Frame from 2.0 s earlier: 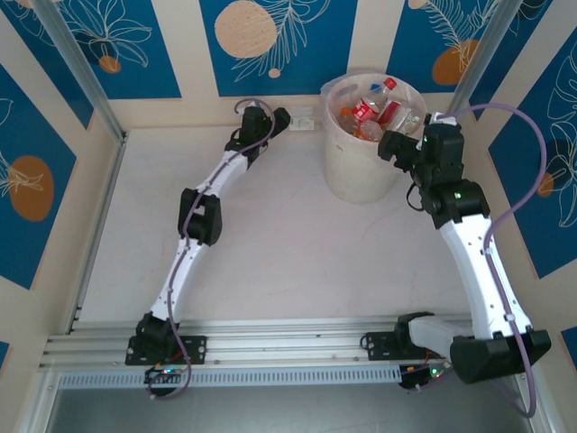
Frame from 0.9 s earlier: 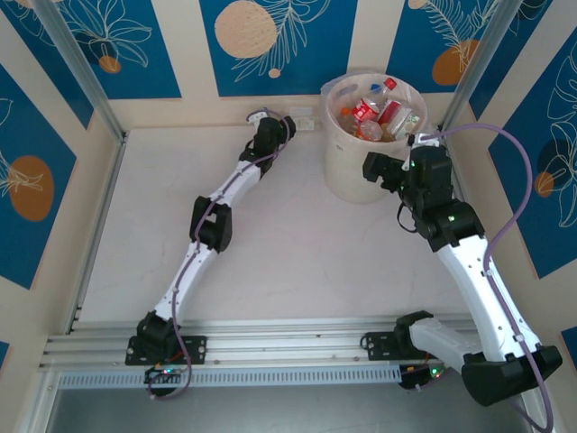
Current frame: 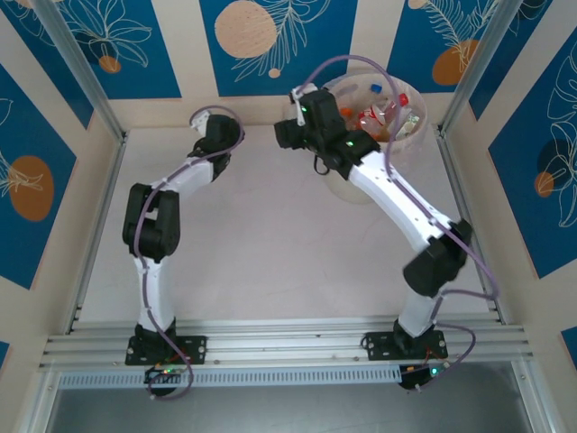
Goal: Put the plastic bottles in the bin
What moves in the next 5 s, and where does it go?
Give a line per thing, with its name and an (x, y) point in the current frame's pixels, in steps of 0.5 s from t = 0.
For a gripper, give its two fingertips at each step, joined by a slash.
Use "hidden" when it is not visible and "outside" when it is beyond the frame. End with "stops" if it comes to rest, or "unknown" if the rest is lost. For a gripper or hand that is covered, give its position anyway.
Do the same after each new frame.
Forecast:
clear bottle with white label: (301, 119) (301, 119) (301, 119) (301, 119) (303, 119) (303, 119) (303, 119) (303, 119) (301, 119) (275, 123) (250, 128)
white lined bin: (371, 137) (372, 137) (374, 136) (382, 132) (389, 129) (390, 129) (391, 128) (404, 125) (411, 124) stops
robot's left gripper: (216, 142)/(234, 127) (195, 155)/(218, 136) (185, 169)/(210, 151) (177, 174)/(204, 157) (174, 182)/(202, 165) (173, 185)/(201, 169) (171, 186)/(199, 169) (171, 186)/(199, 169) (171, 186)/(199, 169) (171, 186)/(199, 169) (165, 188)/(193, 170)
robot's right gripper: (283, 127)/(310, 120) (251, 125)/(273, 116) (273, 134)/(295, 127) (301, 118)/(323, 116) (302, 111)/(323, 115) (290, 118)/(309, 123) (289, 112)/(314, 115) (315, 104)/(336, 115) (310, 105)/(329, 117) (294, 109)/(312, 118) (264, 119)/(274, 124)

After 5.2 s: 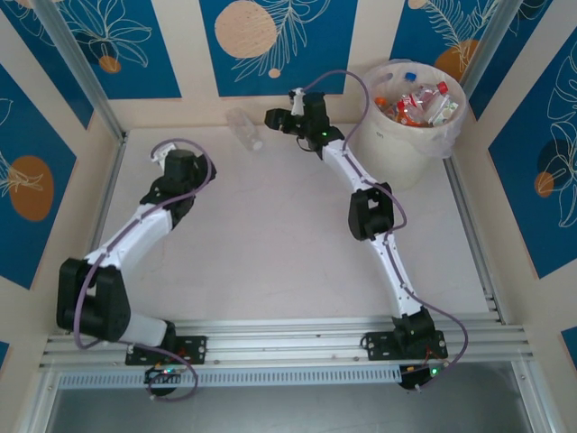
clear bottle with white label: (244, 129) (243, 129) (243, 129) (243, 129) (242, 128) (242, 128) (234, 127) (229, 125) (271, 106) (298, 100) (308, 98)
robot's left gripper: (173, 180)/(201, 163) (207, 148)/(233, 134) (240, 150)/(265, 141) (246, 152)/(270, 143) (248, 150)/(263, 144) (248, 150)/(260, 145) (244, 153)/(247, 152) (237, 156)/(244, 154) (266, 142)/(275, 142) (292, 139)/(298, 140) (302, 138)/(305, 138)
robot's right gripper: (264, 117)/(277, 119) (262, 132)/(284, 130) (285, 121)/(316, 120) (294, 134)/(325, 135) (296, 130)/(327, 132) (296, 130)/(327, 132) (298, 128)/(330, 130) (302, 124)/(335, 127) (334, 106)/(361, 118) (334, 123)/(347, 135) (324, 117)/(330, 122)

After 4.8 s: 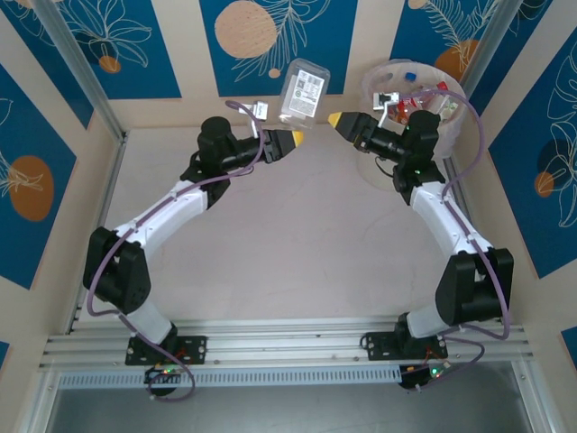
clear bottle with white label: (303, 95) (316, 102) (318, 106) (350, 98) (411, 60) (405, 67) (401, 76) (398, 85) (395, 90) stops
robot's left gripper: (298, 136)/(302, 136) (312, 144)/(314, 143) (316, 144)/(321, 139) (314, 139)/(321, 135) (290, 143)/(306, 143) (235, 150)/(267, 153) (198, 158)/(234, 157) (191, 160)/(228, 158) (180, 161)/(217, 158) (141, 197)/(180, 190) (140, 210)/(175, 203)
robot's right gripper: (330, 118)/(338, 124) (315, 110)/(320, 113) (316, 108)/(319, 110) (353, 98)/(355, 100) (413, 60)/(418, 65) (404, 59)/(410, 64) (396, 83)/(402, 88) (394, 77)/(410, 89) (401, 70)/(426, 81) (386, 168)/(420, 177) (377, 194)/(411, 195)

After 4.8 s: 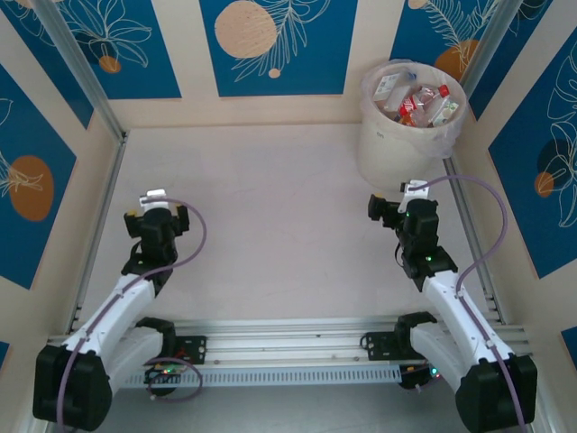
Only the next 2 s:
robot's left gripper: (137, 212)/(173, 205) (151, 211)/(184, 207) (168, 212)/(199, 212) stops
robot's right gripper: (379, 195)/(414, 198) (373, 194)/(406, 194) (366, 194)/(397, 192) (358, 208)/(387, 204) (365, 200)/(394, 199)

